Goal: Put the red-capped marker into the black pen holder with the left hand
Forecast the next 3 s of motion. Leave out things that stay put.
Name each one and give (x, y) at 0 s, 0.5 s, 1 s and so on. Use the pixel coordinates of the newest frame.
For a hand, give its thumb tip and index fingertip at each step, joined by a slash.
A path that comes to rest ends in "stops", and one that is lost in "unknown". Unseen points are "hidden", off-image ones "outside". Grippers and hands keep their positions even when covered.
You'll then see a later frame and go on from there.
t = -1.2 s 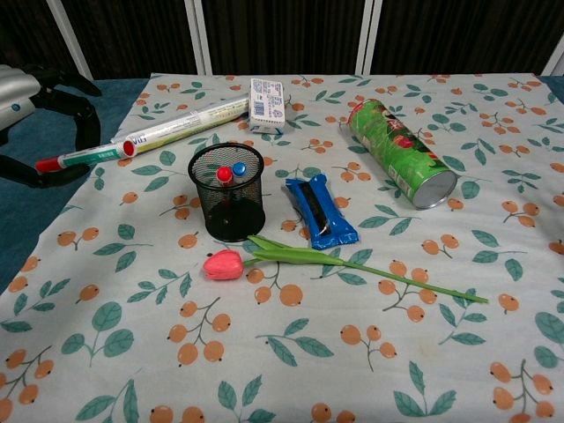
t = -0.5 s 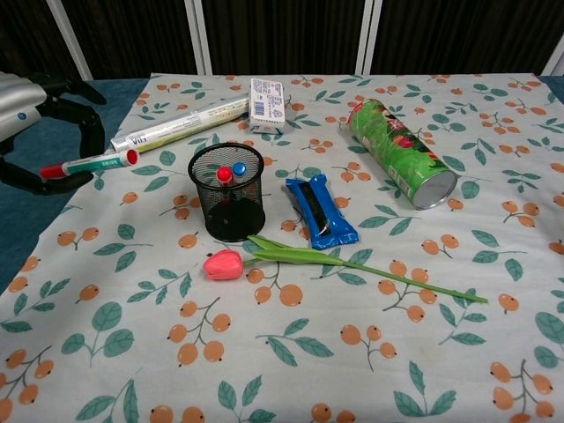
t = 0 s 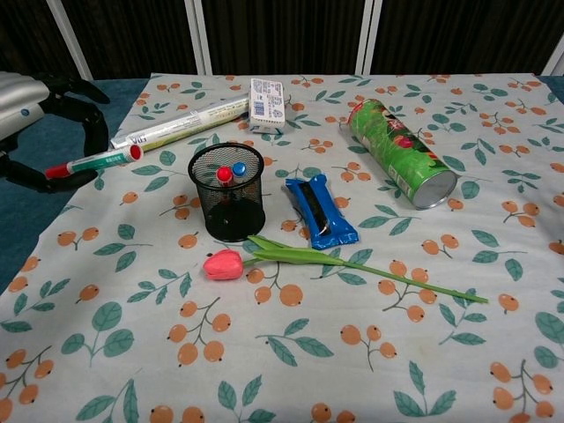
red-capped marker with green and white barrel: (94, 162) (173, 114) (238, 96) (250, 130) (245, 170) stops
left robot hand: (95, 174)/(93, 160) (172, 128)/(169, 114) (237, 109)/(233, 95) (252, 127)/(253, 113) (247, 147)/(258, 127) (207, 141)/(227, 82) (117, 114)/(132, 0)

